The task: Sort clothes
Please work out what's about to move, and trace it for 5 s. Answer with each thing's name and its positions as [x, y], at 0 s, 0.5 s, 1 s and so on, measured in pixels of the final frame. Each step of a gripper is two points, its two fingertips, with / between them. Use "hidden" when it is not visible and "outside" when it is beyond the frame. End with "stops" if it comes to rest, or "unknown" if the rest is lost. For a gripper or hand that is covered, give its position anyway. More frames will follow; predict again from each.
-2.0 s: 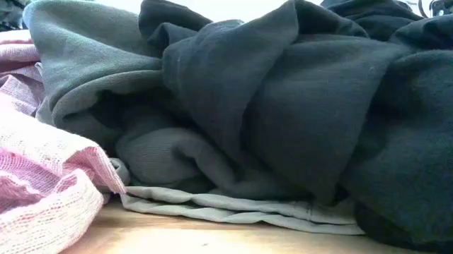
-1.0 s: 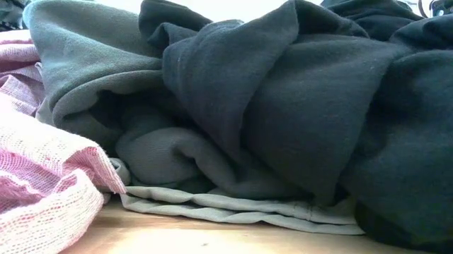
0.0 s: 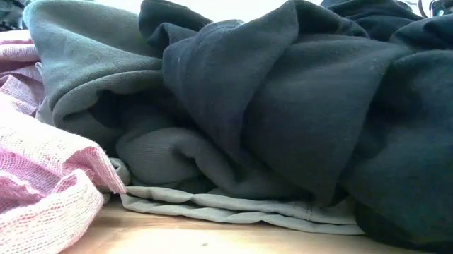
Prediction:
black garment: [329, 109] [329, 109] [329, 109] [329, 109] [329, 109] [329, 109] [329, 109] [329, 109] [334, 109] [340, 86] [342, 65]

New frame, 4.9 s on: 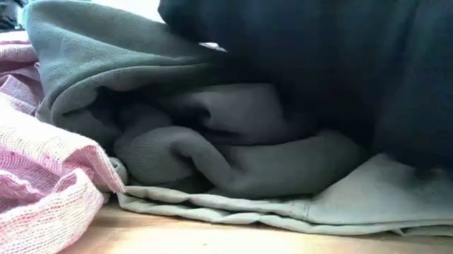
black garment: [343, 60] [340, 78] [347, 81] [343, 81] [346, 82] [343, 84] [341, 85] stops

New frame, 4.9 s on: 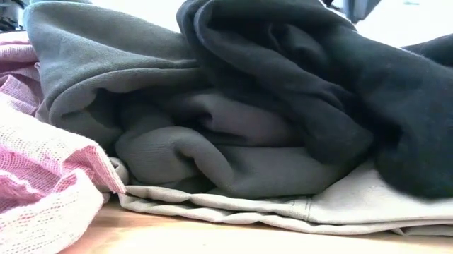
black garment: [341, 85] [335, 88] [318, 91] [314, 92] [316, 95] [317, 98] stops
dark green sweatshirt: [177, 106] [170, 107] [161, 110] [157, 111] stops
khaki trousers: [265, 194] [260, 196] [251, 200] [248, 202] stops
pink woven cloth: [41, 155] [34, 157] [16, 168] [8, 173] stops
right gripper: [326, 14]/[354, 25] [322, 85]/[361, 95] outside [396, 7]/[435, 21] outside outside outside outside outside outside outside

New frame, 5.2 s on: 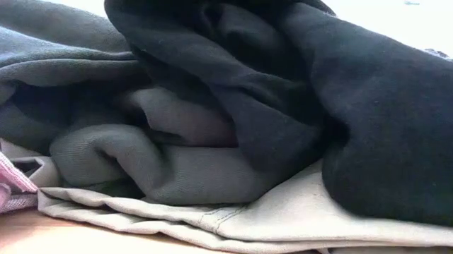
black garment: [317, 99] [317, 99] [301, 99] [269, 56] [273, 28] [270, 48] [273, 59] [273, 59] [273, 59] [273, 62] hidden
dark green sweatshirt: [157, 111] [157, 111] [156, 114] [162, 114] [166, 114] stops
khaki trousers: [248, 202] [248, 202] [241, 208] stops
right gripper: outside [308, 60]/[329, 64] outside outside outside outside [236, 77]/[263, 79] [251, 61]/[270, 60] [268, 11]/[273, 8] [260, 76]/[270, 78] [251, 44]/[256, 44]

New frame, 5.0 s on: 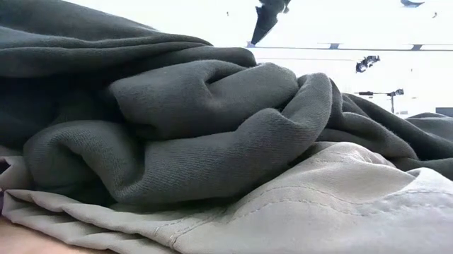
dark green sweatshirt: [166, 114] [166, 114] [166, 114] [165, 114] [161, 112] [176, 97] [218, 70] [289, 75] [318, 79] [347, 83] [350, 79]
khaki trousers: [241, 208] [241, 208] [241, 208] [240, 209] [238, 210] [236, 192] [216, 168] stops
left gripper: outside outside outside outside outside outside outside [79, 42]/[100, 38] [125, 31]/[142, 19] [171, 21]/[184, 0] [161, 21]/[197, 1]
right gripper: [251, 44]/[256, 44] outside [277, 59]/[286, 63] [267, 104]/[289, 107] [250, 118]/[274, 121] [273, 95]/[282, 97] outside outside outside [260, 28]/[269, 23] outside

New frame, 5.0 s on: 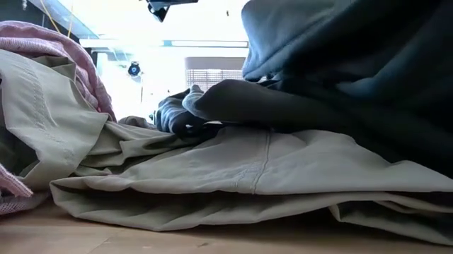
dark green sweatshirt: [350, 79] [350, 83] [348, 83] [347, 84] [347, 85] [347, 86] [347, 86] [345, 86] [323, 76] [272, 70] [269, 67]
khaki trousers: [216, 168] [216, 168] [206, 171] [201, 173] [201, 174] [200, 174] [197, 177] [192, 181] [195, 178] stops
pink woven cloth: [35, 109] [35, 109] [28, 97] [25, 92] [25, 92] [25, 92] [24, 92] [21, 92] stops
left gripper: [161, 21]/[197, 1] [160, 25]/[195, 7] [159, 24]/[194, 6] [158, 23]/[194, 5] [157, 22]/[194, 4] [156, 21]/[193, 5] [156, 22]/[193, 6] [155, 22]/[192, 7] [154, 22]/[190, 7] [154, 20]/[191, 6] [151, 13]/[191, 3]
right gripper: outside outside outside outside outside outside [289, 94]/[309, 94] [273, 120]/[290, 120] outside outside outside

